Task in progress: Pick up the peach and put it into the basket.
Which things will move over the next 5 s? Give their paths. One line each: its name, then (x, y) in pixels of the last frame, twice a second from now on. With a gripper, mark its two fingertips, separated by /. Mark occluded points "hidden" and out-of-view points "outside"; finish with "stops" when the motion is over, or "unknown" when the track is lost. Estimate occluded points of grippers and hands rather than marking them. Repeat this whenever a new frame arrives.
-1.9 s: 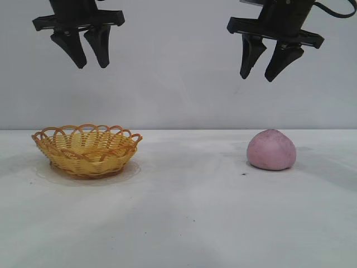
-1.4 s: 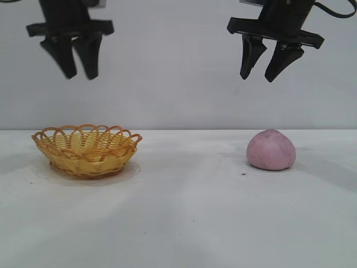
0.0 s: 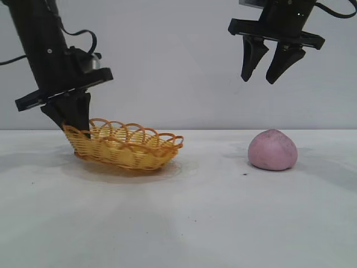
yellow wicker basket: (123, 145) (151, 138) (175, 153) (171, 166) stops
pink peach: (271, 150) (271, 150) (271, 150) (271, 150) (271, 150) (271, 150) (271, 150) (271, 150) (271, 150) (269, 141) (265, 123)
left gripper: (76, 140)/(87, 138) (93, 145)/(103, 134) (110, 162)/(123, 149) (99, 176)/(124, 159) (69, 144)/(102, 125) outside outside outside outside outside outside
right gripper: (245, 81)/(271, 83) (246, 81)/(271, 84) (245, 81)/(270, 83) (245, 81)/(270, 83) (245, 81)/(270, 83) (244, 81)/(269, 84) (244, 82)/(270, 85) (244, 83)/(270, 86) (246, 85)/(272, 89) (249, 91)/(272, 93) (253, 96)/(270, 93)

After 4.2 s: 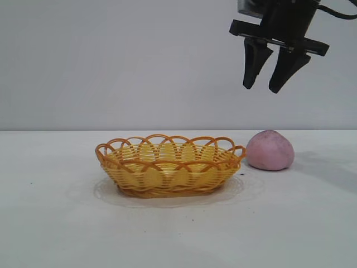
pink peach: (271, 150) (267, 132) (263, 114) (216, 99) (176, 134) (178, 156) stops
right gripper: (248, 88)/(274, 93) (251, 93)/(271, 93) (254, 98)/(268, 94) (213, 85)/(227, 79) (169, 119)/(186, 114) (175, 114)/(198, 116) (190, 68)/(220, 79) outside outside outside outside

